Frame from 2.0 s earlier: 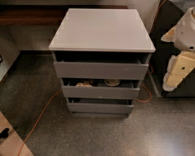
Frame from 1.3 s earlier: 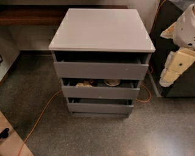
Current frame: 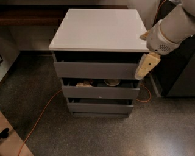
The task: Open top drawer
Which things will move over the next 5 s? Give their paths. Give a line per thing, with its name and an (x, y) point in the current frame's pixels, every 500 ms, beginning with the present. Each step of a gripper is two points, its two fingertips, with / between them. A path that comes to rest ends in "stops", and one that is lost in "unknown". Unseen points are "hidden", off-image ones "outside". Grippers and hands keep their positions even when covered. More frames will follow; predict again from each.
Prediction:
robot gripper: (140, 37)/(138, 78) (131, 42)/(129, 80) (123, 50)/(121, 84) (122, 51)/(120, 85) (120, 57)/(119, 88) (118, 59)/(118, 89) (117, 59)/(116, 87) (117, 59)/(115, 81) (115, 62)/(114, 73) (115, 64)/(114, 73) (115, 68)/(114, 76)

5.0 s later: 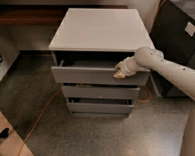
gray drawer: (101, 68) (100, 70) (100, 72) (100, 73) (100, 74) (100, 75) (100, 76) (100, 77) stops
robot gripper: (115, 68)/(114, 76) (114, 71)/(113, 79) (113, 74)/(112, 81) (112, 76)/(111, 83) (112, 78)/(111, 84) (112, 79)/(111, 85) (112, 80)/(111, 86) (112, 81)/(110, 88) (111, 82)/(110, 88) (110, 74)/(108, 89) (112, 54)/(108, 89)

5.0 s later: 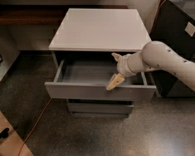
gray drawer: (101, 77) (101, 77) (101, 77) (101, 77) (101, 77) (101, 77) (101, 77) (100, 79) (100, 80) (100, 81) (100, 83)
robot gripper: (112, 54)/(108, 89) (109, 57)/(105, 77) (105, 64)/(105, 69) (105, 70)/(104, 72) (104, 75)/(104, 77) (104, 78)/(104, 80) (104, 80)/(104, 82) (104, 82)/(104, 84) (105, 84)/(105, 86) (105, 86)/(105, 88) (105, 89)/(106, 91)

